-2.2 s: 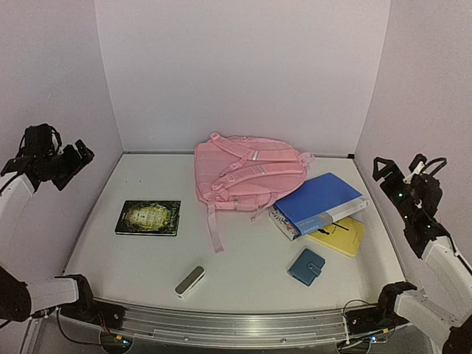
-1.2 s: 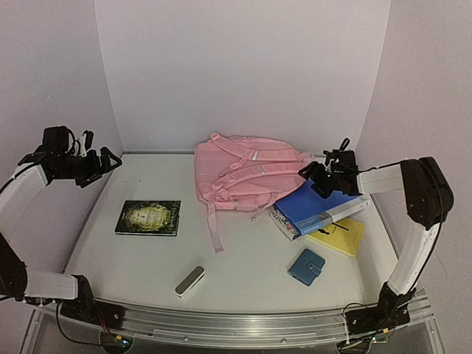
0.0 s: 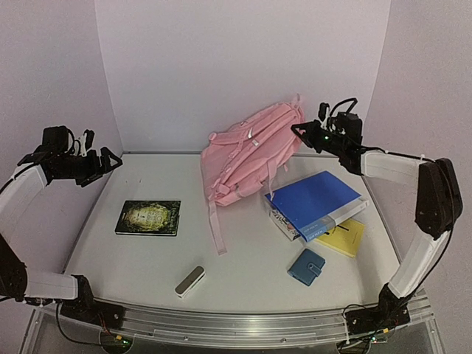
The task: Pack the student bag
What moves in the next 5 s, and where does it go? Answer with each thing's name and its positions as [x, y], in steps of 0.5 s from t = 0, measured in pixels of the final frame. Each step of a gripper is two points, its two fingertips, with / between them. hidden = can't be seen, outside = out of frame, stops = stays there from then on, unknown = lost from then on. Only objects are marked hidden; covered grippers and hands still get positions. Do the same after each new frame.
pink backpack: [249, 155] [264, 147] [282, 144] [251, 160] [214, 191] [201, 212] [201, 212] [201, 211] [211, 201] [214, 200] [203, 201]
large blue book: [316, 204] [319, 205] [329, 206] [329, 207] [328, 208] [330, 208] [331, 208] [332, 207] [340, 209] stops
yellow book: [336, 233] [336, 233] [336, 233] [336, 233] [336, 235] [336, 238] [336, 238] [336, 238] [334, 242] stops
white patterned book: [295, 218] [295, 218] [295, 218] [295, 218] [297, 216] [299, 214] [299, 214] hidden hidden [304, 207] [304, 207]
left gripper: [103, 176]/[122, 163] [103, 176]/[123, 163] [104, 176]/[124, 164] [107, 178]/[126, 164] [106, 183]/[124, 168] [108, 206]/[126, 186] [127, 235]/[142, 214] [143, 242]/[153, 229] [159, 231]/[165, 222] [164, 232]/[170, 223] [158, 234]/[164, 228]
right gripper: [293, 130]/[291, 127] [290, 113]/[289, 110] [294, 105]/[293, 102] [250, 136]/[248, 132] [221, 189]/[211, 180] [239, 220]/[221, 205] [255, 217]/[245, 204] [247, 233]/[243, 226] [253, 217]/[250, 213] [243, 236]/[238, 231] [234, 223]/[231, 219]

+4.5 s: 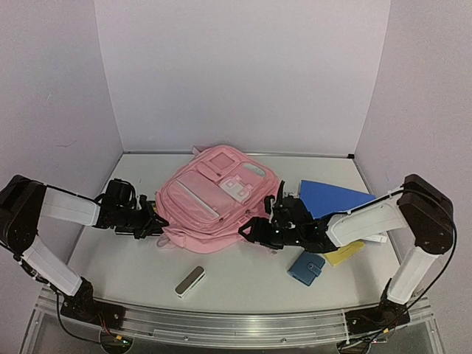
pink backpack: [214, 200] [203, 201] [212, 200] [222, 199] [231, 198] [233, 198] [232, 198] [232, 204] [235, 216] [238, 215] [241, 214]
left gripper: [164, 232]/[170, 223] [158, 234]/[164, 228] [150, 216]/[161, 208] [142, 197]/[158, 188] [134, 181]/[155, 170] [130, 181]/[151, 173] [130, 181]/[151, 173] [135, 187]/[154, 178] [150, 207]/[164, 196] [166, 220]/[175, 213] [178, 222]/[182, 219]
right gripper: [243, 236]/[238, 231] [234, 223]/[231, 219] [223, 223]/[219, 216] [212, 222]/[206, 212] [199, 225]/[192, 212] [184, 240]/[178, 228] [188, 226]/[183, 219] [197, 225]/[194, 221] [214, 236]/[212, 233] [221, 231]/[219, 228] [226, 225]/[225, 222]

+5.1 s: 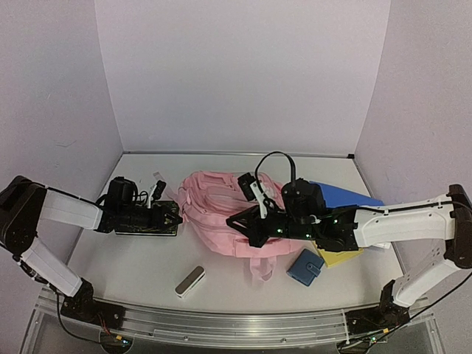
left gripper: [181, 223]/[183, 220] [183, 220]/[185, 217] [186, 217]/[187, 214] [185, 218]/[187, 215] [185, 219]/[187, 216] [187, 216]/[189, 214] [186, 218]/[187, 215] [185, 222]/[186, 219] [183, 226]/[185, 223] [191, 232]/[193, 229] [205, 242]/[207, 239]
right gripper: [227, 223]/[226, 221] [228, 222]/[226, 219] [228, 221]/[226, 218] [228, 221]/[226, 218] [228, 220]/[226, 217] [228, 218]/[227, 215] [228, 218]/[227, 215] [225, 221]/[224, 218] [222, 224]/[220, 221] [219, 224]/[217, 221] [216, 222]/[215, 219]

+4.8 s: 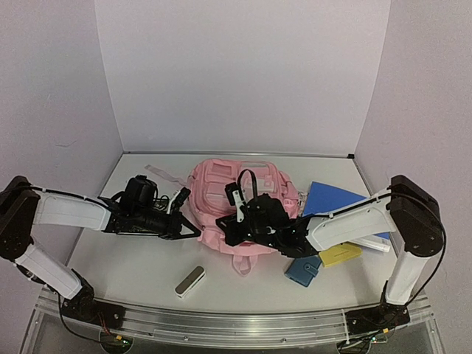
left gripper: [199, 236]/[201, 233] [214, 251]/[217, 248] [209, 243]/[212, 240] [195, 240]/[197, 237] [197, 243]/[199, 241] [200, 245]/[202, 242] [201, 243]/[204, 240] [203, 241]/[204, 238] [202, 240]/[204, 238] [206, 243]/[207, 240] [207, 242]/[208, 239]
right gripper: [217, 223]/[215, 221] [215, 221]/[214, 218] [223, 222]/[214, 205] [216, 241]/[206, 221] [219, 252]/[212, 234] [226, 257]/[218, 239] [225, 254]/[218, 236] [224, 251]/[218, 238] [221, 247]/[216, 237] [212, 241]/[208, 234] [213, 235]/[210, 228]

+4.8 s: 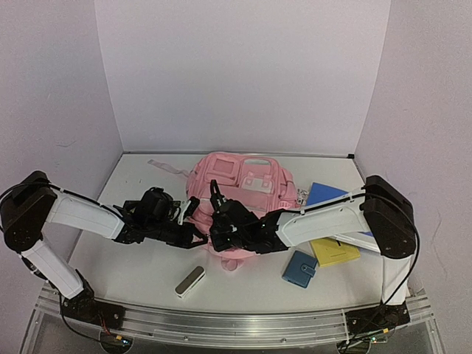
pink backpack: [239, 204] [239, 204] [235, 204] [233, 203] [232, 202] stops
left gripper: [206, 243]/[208, 240] [208, 241]/[209, 238] [199, 238]/[201, 235] [192, 237]/[194, 234] [189, 237]/[190, 234] [197, 241]/[198, 238] [209, 245]/[210, 242] [218, 243]/[220, 240] [213, 235]/[218, 231] [178, 228]/[194, 219] [170, 226]/[187, 218]
right gripper: [212, 239]/[209, 231] [214, 229]/[210, 223] [243, 237]/[240, 232] [243, 247]/[240, 242] [233, 250]/[229, 246] [229, 249]/[225, 244] [227, 247]/[224, 242] [231, 243]/[228, 239] [232, 239]/[229, 234] [222, 247]/[218, 241] [217, 251]/[213, 242]

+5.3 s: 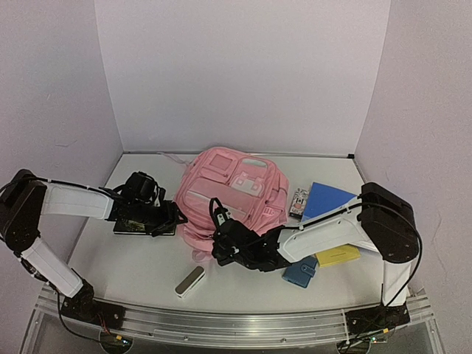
left gripper: [173, 227]/[188, 221] [180, 219]/[187, 215] [183, 217]/[185, 214] [183, 217]/[185, 214] [183, 216]/[185, 214] [182, 215]/[184, 212] [179, 211]/[181, 208] [176, 204]/[179, 202] [172, 198]/[176, 195] [201, 222]/[215, 213] [224, 243]/[237, 237]
right gripper: [215, 251]/[213, 242] [216, 250]/[214, 242] [218, 246]/[215, 240] [213, 240]/[210, 236] [207, 237]/[204, 233] [211, 236]/[209, 231] [221, 235]/[219, 231] [229, 237]/[227, 233] [238, 239]/[236, 234] [244, 239]/[242, 236] [244, 240]/[242, 237]

